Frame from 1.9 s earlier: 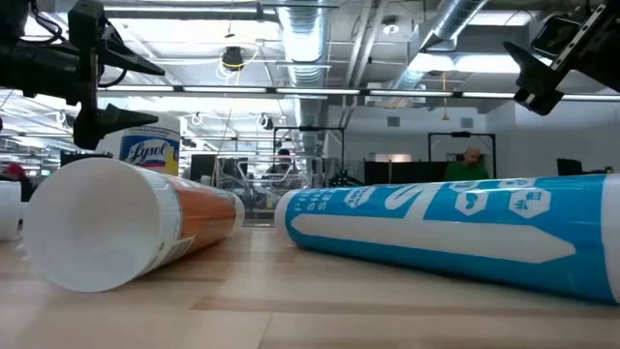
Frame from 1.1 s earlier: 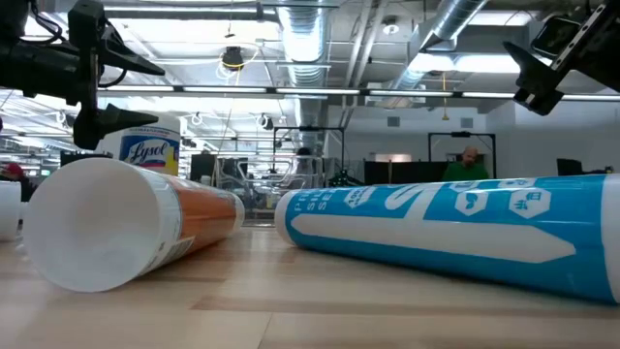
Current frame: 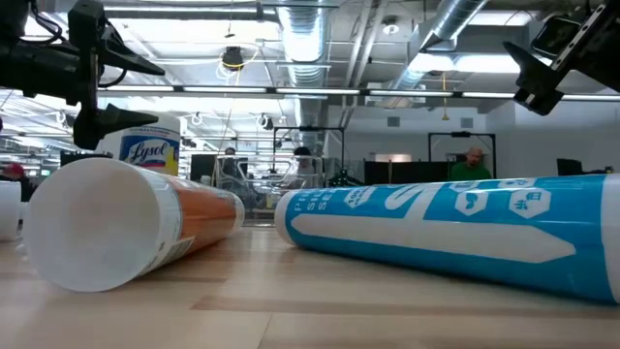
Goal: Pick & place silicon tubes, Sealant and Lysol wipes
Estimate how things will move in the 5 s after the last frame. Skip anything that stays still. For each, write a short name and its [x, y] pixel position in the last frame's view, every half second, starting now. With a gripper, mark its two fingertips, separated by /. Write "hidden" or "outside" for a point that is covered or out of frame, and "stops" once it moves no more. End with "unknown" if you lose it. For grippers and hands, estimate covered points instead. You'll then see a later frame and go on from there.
robot's right gripper: outside/[503, 45] outside/[493, 46] outside/[487, 28] [479, 10]/[459, 65] [462, 26]/[447, 83] [458, 28]/[447, 87] [488, 9]/[473, 76] [575, 28]/[580, 84] outside outside outside

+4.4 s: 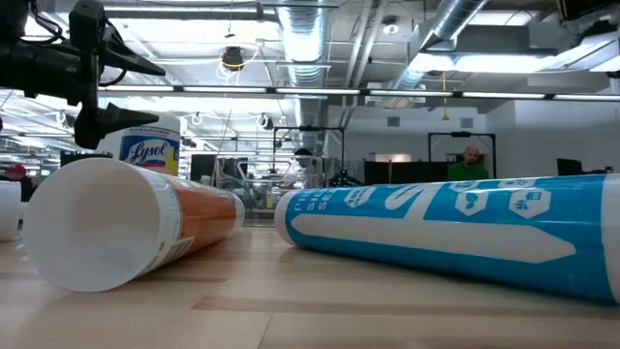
orange and white sealant tube: hidden hidden hidden hidden hidden hidden hidden hidden hidden [605, 155] [541, 109]
robot's right gripper: outside outside outside outside outside outside outside outside outside [612, 159]/outside [479, 111]/[504, 117]

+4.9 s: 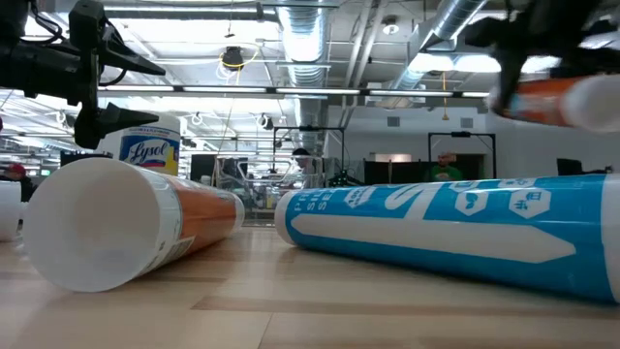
orange and white sealant tube: [560, 103] [466, 133] [435, 172] [430, 188] [430, 191] [430, 193] [429, 196] hidden hidden [426, 198] [426, 198]
robot's right gripper: [499, 113]/[528, 119] [423, 122]/[442, 129] [413, 173]/[431, 176] [411, 193]/[430, 194] [414, 195]/[436, 195] [416, 196]/[438, 196] [413, 196]/[435, 197] [412, 181]/[433, 181] [419, 133]/[434, 132] [460, 71]/[454, 88] [470, 43]/[458, 72]

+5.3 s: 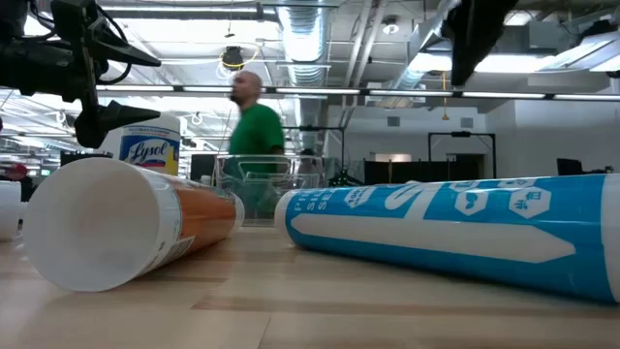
orange and white sealant tube: hidden hidden hidden hidden hidden [474, 112] [424, 102] [413, 157] [413, 183] [412, 188] [411, 194]
robot's right gripper: [473, 56]/[457, 90] [493, 198]/[469, 198] [502, 259]/[474, 238] [495, 258]/[472, 235] [499, 244]/[492, 232] [449, 114]/[462, 123] [401, 103]/[420, 106] [394, 163]/[413, 162] [404, 194]/[425, 189] stops

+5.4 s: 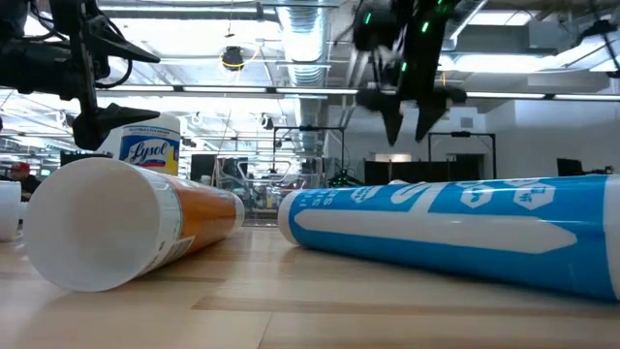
robot's left gripper: [159, 112]/[159, 61] [160, 54]/outside [172, 37]/outside [229, 65]/[229, 6] [210, 163]/[242, 104] [208, 168]/[246, 110] [243, 132]/[287, 71] [217, 149]/[279, 126] [189, 204]/[261, 197] [176, 236]/[249, 236] [192, 236]/[264, 233]
robot's right gripper: [393, 144]/[417, 141] [415, 67]/[432, 72] [441, 54]/[452, 73] [460, 60]/[463, 87] [461, 66]/[465, 92] [462, 71]/[466, 95] stops

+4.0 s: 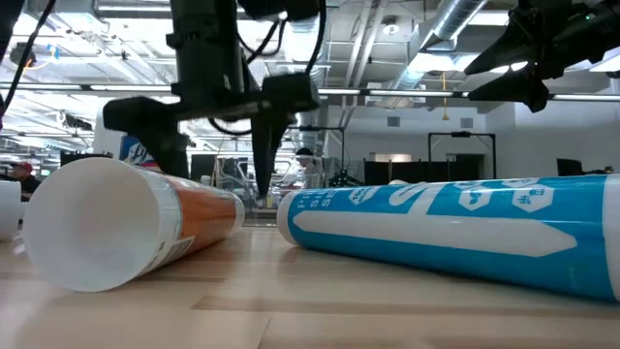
orange and white sealant tube: [133, 223] [139, 223] [145, 223] [141, 222] [124, 221] [114, 211] [284, 27] [388, 6] [394, 20] [386, 22] [369, 13]
robot's left gripper: [189, 204]/[261, 197] [176, 236]/[249, 236] [192, 236]/[264, 233] [196, 235]/[267, 232] [186, 255]/[238, 257] [219, 228]/[258, 226] [330, 64]/[355, 41] [380, 24]/outside [384, 33]/[401, 6] [383, 31]/[400, 5] [384, 25]/outside
robot's right gripper: [464, 75]/[467, 98] [465, 74]/[467, 97] [465, 74]/[467, 97] [465, 74]/[467, 97] [465, 74]/[467, 97] [464, 72]/[467, 96] [471, 43]/[466, 77] [448, 18]/[440, 58] [415, 9]/[410, 49] outside/[405, 32] outside/[384, 29]

